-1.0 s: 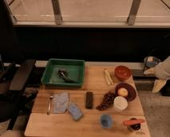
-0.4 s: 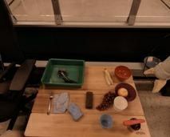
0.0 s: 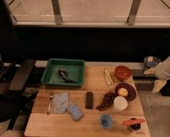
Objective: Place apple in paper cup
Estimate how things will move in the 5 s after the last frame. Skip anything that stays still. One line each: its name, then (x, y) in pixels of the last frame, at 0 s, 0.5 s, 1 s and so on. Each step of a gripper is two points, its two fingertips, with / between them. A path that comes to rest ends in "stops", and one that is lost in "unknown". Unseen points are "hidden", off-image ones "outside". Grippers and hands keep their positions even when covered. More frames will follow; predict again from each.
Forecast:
robot's right gripper: (153, 92)/(144, 76) (153, 92)/(144, 76) (153, 92)/(144, 76) (152, 92)/(142, 76) (137, 93)/(127, 77) (129, 96)/(118, 81) (129, 96)/(119, 81) (129, 97)/(120, 82) (129, 98)/(120, 83) (129, 99)/(120, 85) (128, 101)/(119, 87)

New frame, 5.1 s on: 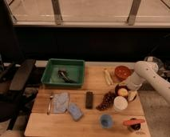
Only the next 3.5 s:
yellow-red apple: (123, 92) (123, 93) (126, 90) (130, 90) (127, 97) (124, 100) (123, 99) (121, 103)
robot's right gripper: (128, 101)/(119, 87) (125, 98)/(121, 92) (126, 91)/(125, 90) (130, 90)/(130, 89) (128, 98)/(127, 96) (128, 106)/(121, 96) (132, 109)/(118, 91) (132, 109)/(118, 90)

